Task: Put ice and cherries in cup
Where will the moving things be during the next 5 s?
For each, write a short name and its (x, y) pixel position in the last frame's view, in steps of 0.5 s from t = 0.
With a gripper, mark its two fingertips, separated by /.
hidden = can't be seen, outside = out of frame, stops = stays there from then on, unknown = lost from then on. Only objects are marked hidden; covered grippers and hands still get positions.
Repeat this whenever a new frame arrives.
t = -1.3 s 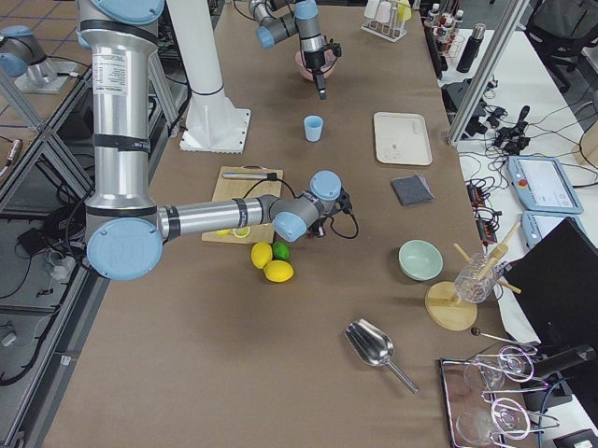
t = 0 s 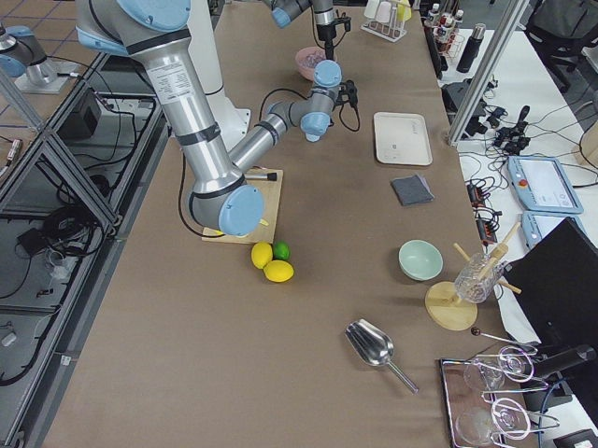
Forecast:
robot's left gripper: (330, 59)/(330, 67) (336, 50)/(334, 58) (335, 49)/(334, 57) (335, 49)/(334, 57) (343, 29)/(341, 36) outside/(331, 5) outside stops
robot's right gripper: (324, 120)/(324, 120) (315, 106)/(315, 106) (311, 109)/(311, 109) (310, 106)/(312, 115) (327, 115)/(331, 134) (334, 173)/(345, 194) (320, 243)/(334, 270) (307, 277)/(321, 306) (307, 283)/(320, 313) stops

